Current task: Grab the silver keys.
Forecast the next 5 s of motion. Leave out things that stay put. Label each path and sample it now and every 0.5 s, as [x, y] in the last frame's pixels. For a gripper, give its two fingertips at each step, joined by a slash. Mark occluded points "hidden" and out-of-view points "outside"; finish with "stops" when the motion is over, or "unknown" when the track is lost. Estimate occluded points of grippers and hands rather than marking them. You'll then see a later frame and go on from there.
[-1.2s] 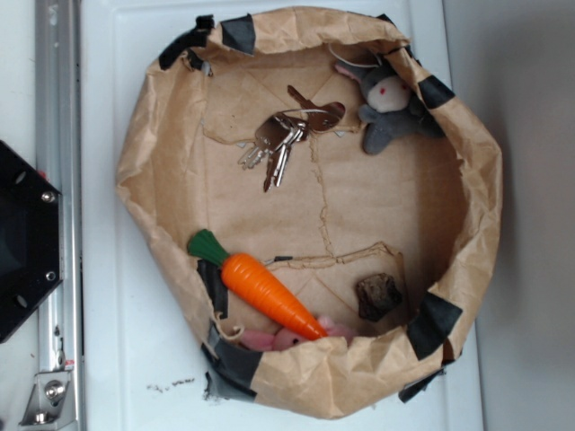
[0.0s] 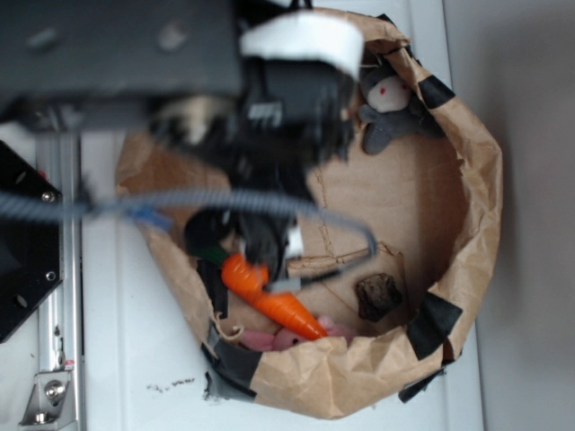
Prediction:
robot's right gripper: [254, 148]/[275, 253] [266, 103]/[287, 194] [271, 119]/[291, 208] [298, 166]/[317, 248] [305, 104]/[324, 185] [307, 86]/[326, 167] [317, 94]/[332, 172] [324, 117]/[334, 171] [326, 125]/[330, 148] [326, 126]/[330, 146] [331, 155]/[334, 178]

